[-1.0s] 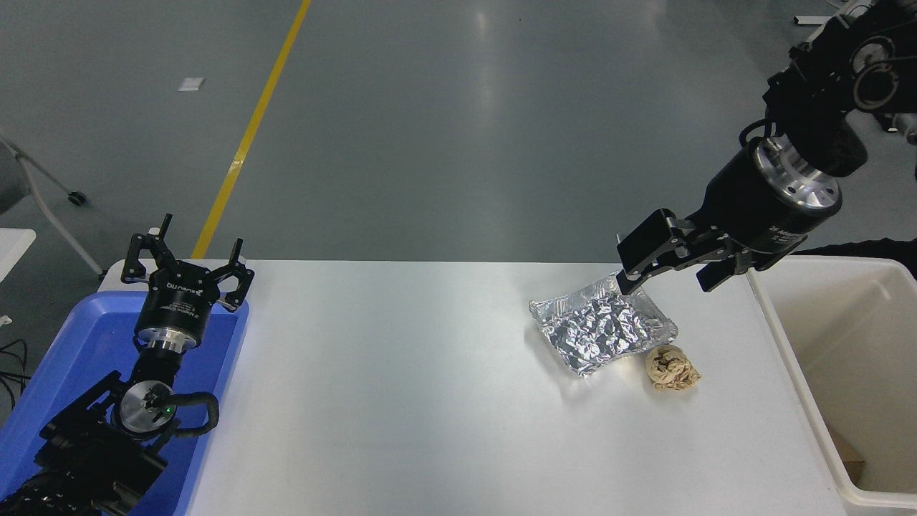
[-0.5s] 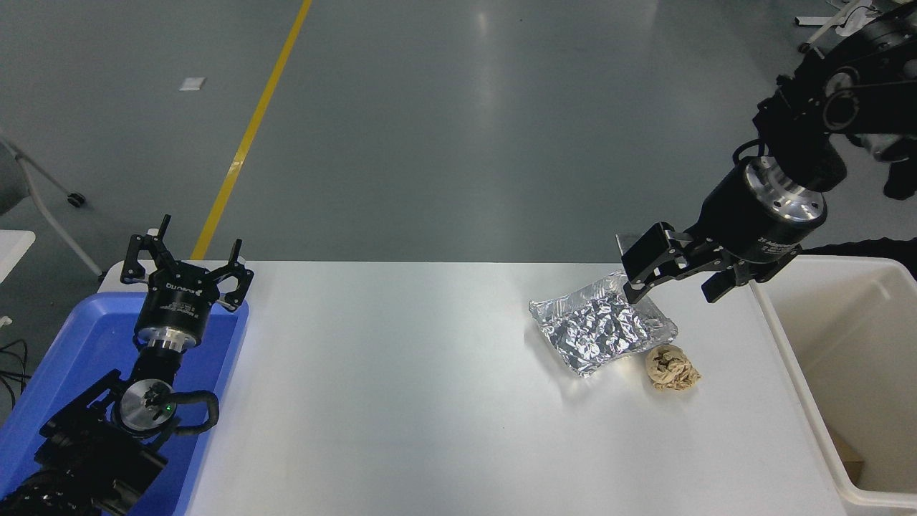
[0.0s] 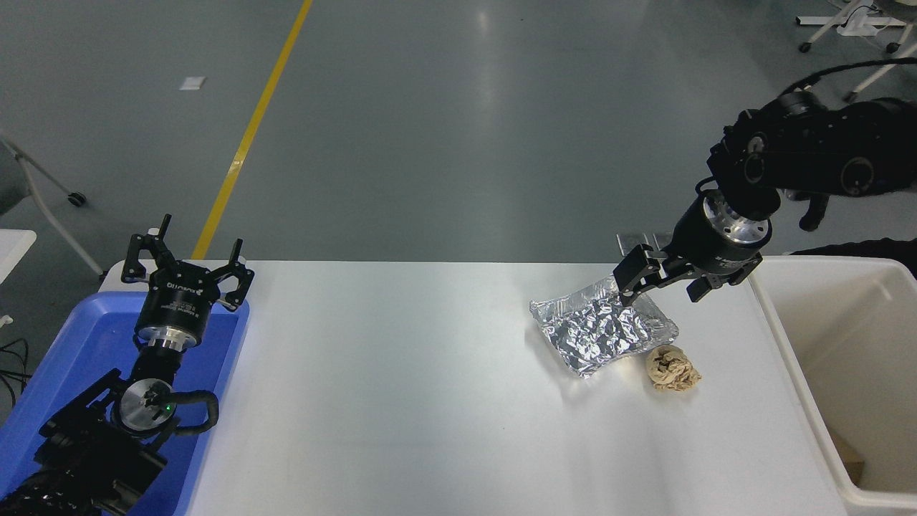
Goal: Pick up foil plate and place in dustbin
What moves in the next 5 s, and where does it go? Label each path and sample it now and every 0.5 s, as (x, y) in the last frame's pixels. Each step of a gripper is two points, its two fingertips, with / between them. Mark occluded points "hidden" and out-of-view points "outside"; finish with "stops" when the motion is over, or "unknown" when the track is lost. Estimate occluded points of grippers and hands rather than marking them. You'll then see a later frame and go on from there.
crumpled foil plate: (602, 324) (602, 324) (602, 324) (602, 324) (606, 314) (610, 289) (612, 246) (627, 181) (628, 128) (784, 161) (904, 259)
robot's right gripper: (628, 297)/(692, 293) (618, 287)/(672, 283) (620, 304)/(672, 300) (636, 310)/(685, 306) (662, 319)/(672, 318) (665, 317)/(665, 317) (694, 254)/(694, 254) (713, 204)/(713, 204) (722, 145)/(722, 145) (892, 185)/(892, 185) outside

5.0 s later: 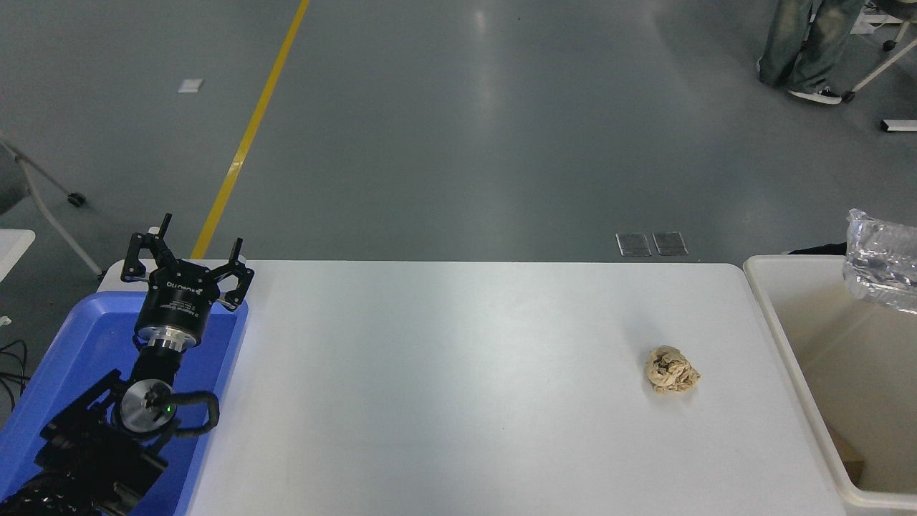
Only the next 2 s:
crumpled foil plate: (911, 265) (870, 306) (863, 328) hidden hidden
robot's right gripper: outside outside (915, 368)/outside (869, 300)/outside (698, 281)/(764, 290)

